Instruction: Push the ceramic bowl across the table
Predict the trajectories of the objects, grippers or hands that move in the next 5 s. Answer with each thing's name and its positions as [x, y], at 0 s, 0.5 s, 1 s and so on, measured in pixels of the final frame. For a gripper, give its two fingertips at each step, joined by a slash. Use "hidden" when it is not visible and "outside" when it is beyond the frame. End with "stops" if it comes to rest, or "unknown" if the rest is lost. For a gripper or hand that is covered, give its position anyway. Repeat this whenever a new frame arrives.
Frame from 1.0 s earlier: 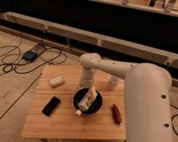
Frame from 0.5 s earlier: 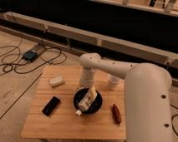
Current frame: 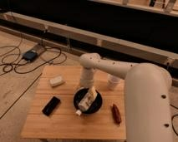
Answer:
dark ceramic bowl: [88, 101] [88, 101] [88, 101] [88, 101] [88, 101] [88, 101] [86, 100] [85, 99] [80, 96] [81, 92] [81, 89]
small labeled bottle with white cap: [87, 102] [87, 102] [87, 102] [87, 102] [87, 102] [87, 102] [86, 100] [84, 99] [79, 94] [80, 92] [80, 89]
robot's right gripper: [92, 102]/[75, 95] [92, 102]/[75, 95] [92, 102]/[75, 95] [92, 101]/[75, 94] [89, 97]/[72, 92] [84, 97]/[66, 92] [79, 98]/[62, 93] [81, 95]/[64, 91] [81, 90]/[65, 85] [81, 87]/[65, 82] [82, 84]/[66, 79]

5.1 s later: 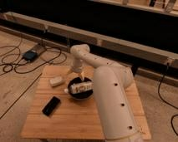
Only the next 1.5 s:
dark ceramic bowl: [81, 88] [81, 85] [82, 82] [82, 80]
small labeled bottle with white cap: [80, 88] [81, 84] [82, 81] [82, 79]
robot's right gripper: [82, 83]/[67, 79] [82, 80]/[67, 76] [82, 77]/[67, 73] [81, 75]/[67, 70]

